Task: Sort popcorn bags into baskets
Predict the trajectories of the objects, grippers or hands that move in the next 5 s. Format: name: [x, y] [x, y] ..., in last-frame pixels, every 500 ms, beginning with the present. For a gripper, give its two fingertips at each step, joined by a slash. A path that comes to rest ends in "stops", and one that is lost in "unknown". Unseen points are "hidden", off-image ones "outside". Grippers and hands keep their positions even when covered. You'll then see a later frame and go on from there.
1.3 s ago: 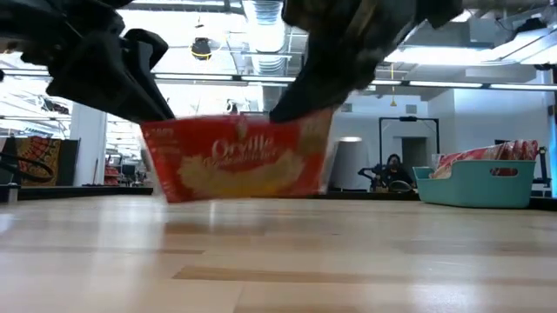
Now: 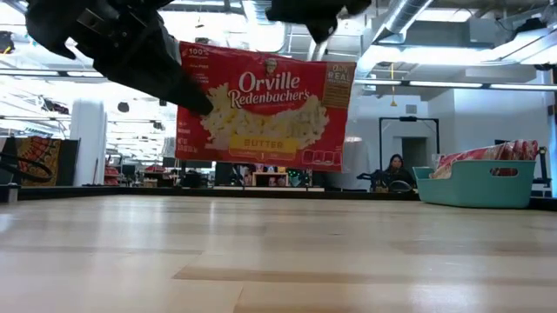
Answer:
red popcorn bag: [265, 106] [307, 104] [350, 102] [393, 100] [454, 111] [452, 147] [453, 164] [451, 165] stops
robot's left gripper: [213, 104]/[213, 104] [223, 104]/[223, 104] [231, 105]/[231, 105] [226, 85]/[234, 93] [220, 108]/[227, 117] [222, 112]/[230, 121] [222, 113]/[230, 122] [215, 100]/[220, 108] [10, 143]/outside outside outside
robot's right gripper: [278, 1]/[273, 17] [262, 46]/[257, 65] [266, 78]/[266, 79] [371, 84]/[371, 84] [443, 95]/[443, 95] [442, 130]/[443, 130] [446, 150]/[450, 150] [440, 139]/[455, 139] [410, 85]/[422, 93] [399, 84]/[406, 89] [394, 81]/[400, 86]

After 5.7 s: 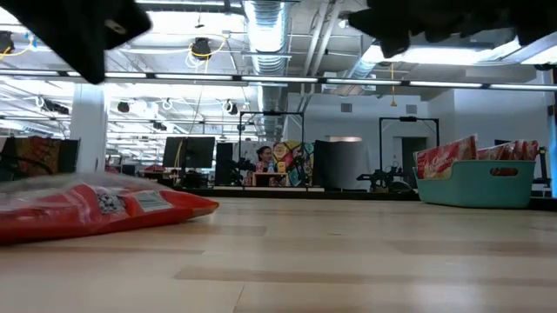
red popcorn bag: [89, 210] [90, 212] [98, 214] [131, 204] [157, 150] [181, 85] [184, 68] [210, 86] [319, 116] [405, 143] [432, 140]
robot's left gripper: [99, 77]/[99, 77] [18, 106]/[0, 102] [19, 210]/outside [42, 223]/[37, 226] [138, 102]/[138, 102] [188, 11]/[188, 11] outside [179, 1]/[179, 1] [149, 74]/[148, 80] [176, 136]/[175, 142] [210, 149]/[209, 153]
robot's right gripper: [367, 1]/[349, 22] [305, 57]/[297, 72] [304, 50]/[297, 67] [304, 51]/[296, 68] [280, 44]/[267, 59] [222, 38]/[227, 55] [207, 47]/[219, 62] [226, 66]/[227, 66] [322, 92]/[322, 93] [405, 120]/[406, 120] [425, 123]/[427, 123]

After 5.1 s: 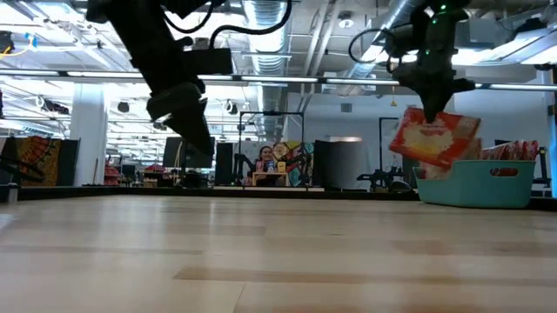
red popcorn bag: [452, 167] [455, 168] [459, 169] [462, 170] stops
red popcorn bag: [434, 137] [443, 145] [451, 153] [458, 159] [457, 162] [453, 170] stops
robot's left gripper: [214, 149]/[214, 153] [218, 151]/[218, 154] [218, 151]/[217, 154] [218, 151]/[217, 155] [216, 153]/[215, 156] [211, 155]/[210, 158] [214, 154]/[212, 157] [204, 156]/[203, 160] stops
robot's right gripper: [432, 122]/[433, 123] [463, 134]/[465, 133] [477, 141]/[479, 140] [462, 146]/[465, 145] [468, 143]/[470, 142] [454, 160]/[458, 158] [447, 139]/[459, 136] [413, 145]/[414, 145] [419, 166]/[420, 165] [430, 179]/[430, 179] [427, 178]/[427, 178]

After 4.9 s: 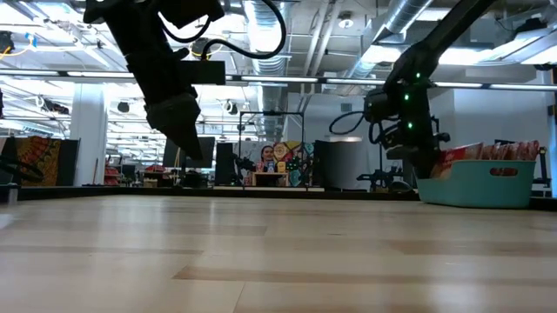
robot's left gripper: [201, 153]/[202, 157] [203, 150]/[204, 154] [231, 93]/[232, 93] [193, 50]/[194, 47] [180, 54]/[180, 51] [169, 72]/[169, 70] [149, 86]/[148, 83] [147, 84]/[147, 84] [148, 74]/[148, 74] [146, 84]/[146, 84] [146, 85]/[146, 85]
robot's right gripper: [430, 185]/[430, 185] [411, 137]/[417, 136] [356, 52]/[356, 55] outside outside [430, 6]/[430, 6] [445, 26]/[444, 27] [442, 40]/[441, 41] [454, 25]/[453, 25] [452, 53]/[451, 53] [450, 79]/[445, 84]

